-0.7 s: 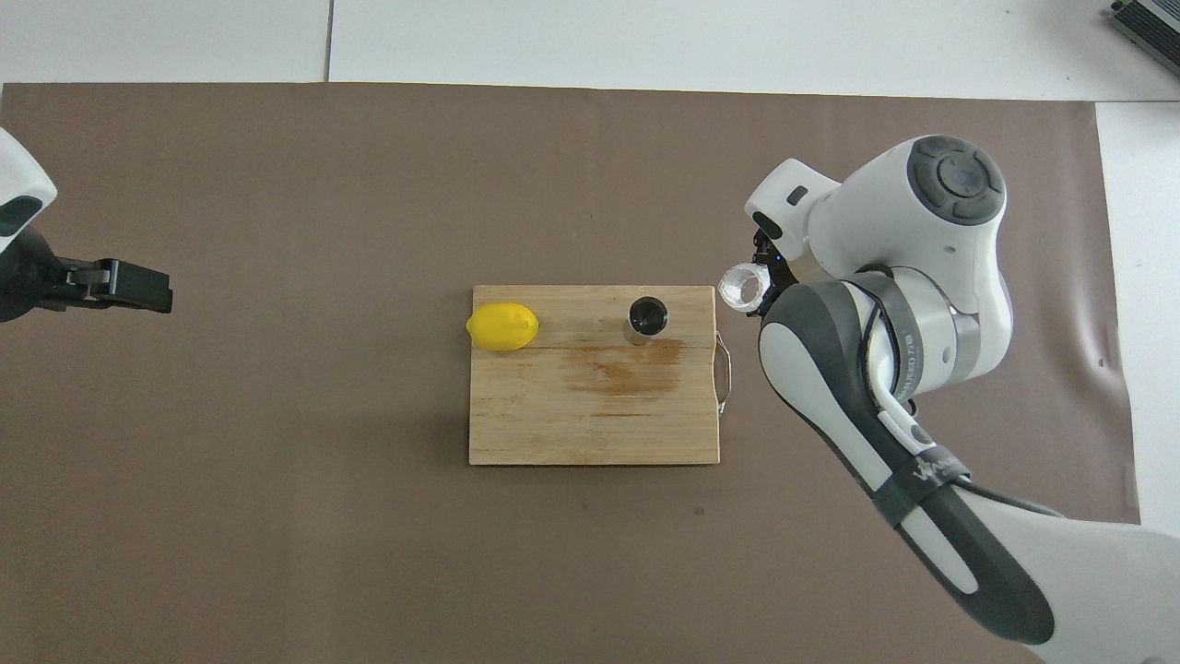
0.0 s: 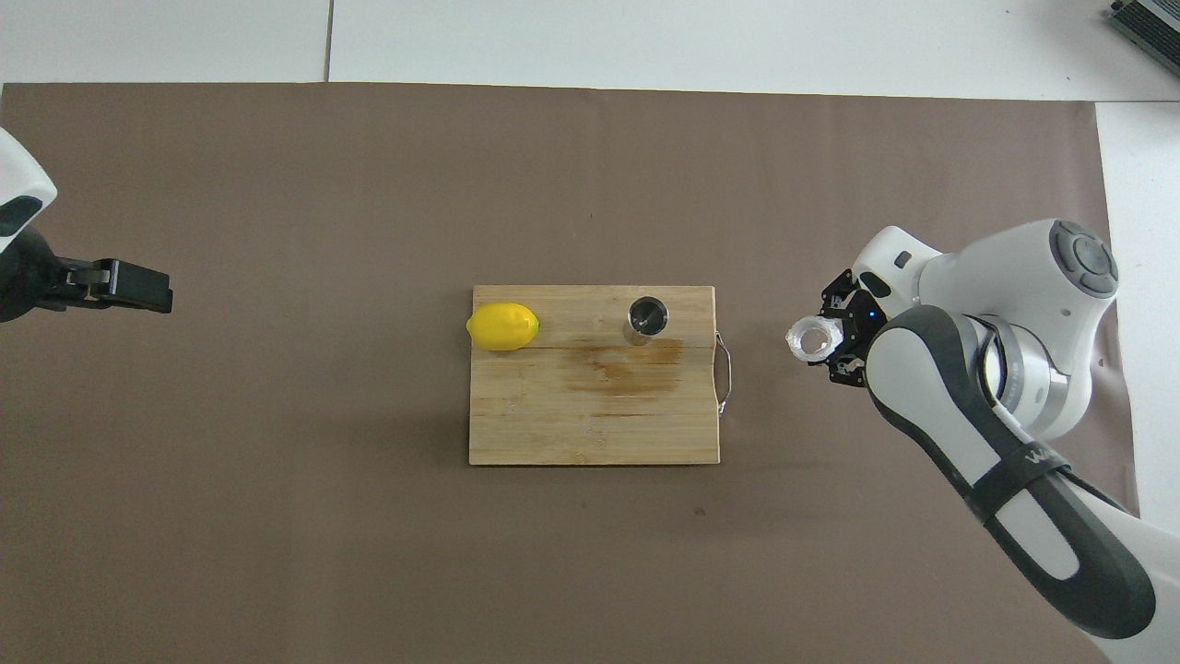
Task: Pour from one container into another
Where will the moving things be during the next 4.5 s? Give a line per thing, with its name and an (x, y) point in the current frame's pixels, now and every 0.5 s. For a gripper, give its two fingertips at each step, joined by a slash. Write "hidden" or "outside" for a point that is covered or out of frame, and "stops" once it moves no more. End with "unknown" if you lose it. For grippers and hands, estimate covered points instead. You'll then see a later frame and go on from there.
small clear glass cup: (813, 339) (844, 367) (862, 368) stops
robot's right gripper: (820, 337)/(823, 372) (845, 358)/(850, 392) (857, 359)/(864, 398) (865, 340)/(876, 405) (922, 326)/(909, 396) (988, 279)/(926, 334) (983, 283)/(890, 294) (1052, 301)/(947, 294) (1113, 330)/(1005, 313) (1125, 340)/(1017, 320)

